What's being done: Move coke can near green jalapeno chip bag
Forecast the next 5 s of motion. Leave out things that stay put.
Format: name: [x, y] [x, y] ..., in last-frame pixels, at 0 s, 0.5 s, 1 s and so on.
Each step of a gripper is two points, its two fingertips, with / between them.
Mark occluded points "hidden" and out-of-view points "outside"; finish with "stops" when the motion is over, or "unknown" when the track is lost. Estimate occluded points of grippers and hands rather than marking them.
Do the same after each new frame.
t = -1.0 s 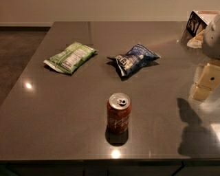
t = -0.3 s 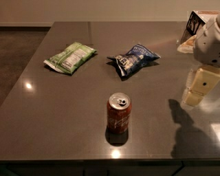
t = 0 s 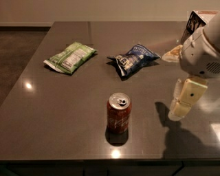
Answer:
red coke can: [119, 113] [119, 113] [119, 113] [119, 113] [119, 113] [113, 108] [96, 95] [79, 82] [71, 71] [71, 67] [71, 66]
robot gripper: [173, 118]/[163, 58] [152, 131]/[140, 69] [134, 139]/[121, 75] [122, 137]/[112, 81] [112, 124]/[108, 93] [105, 116]/[102, 90] [87, 102]/[84, 79] [69, 87]/[68, 66] [62, 75]/[61, 56] [62, 70]/[61, 53] [63, 68]/[63, 52]

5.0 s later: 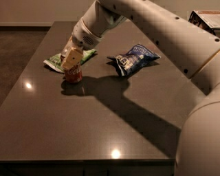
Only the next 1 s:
robot gripper: [63, 68]/[63, 52] [64, 70]/[65, 52] [64, 75]/[66, 47]

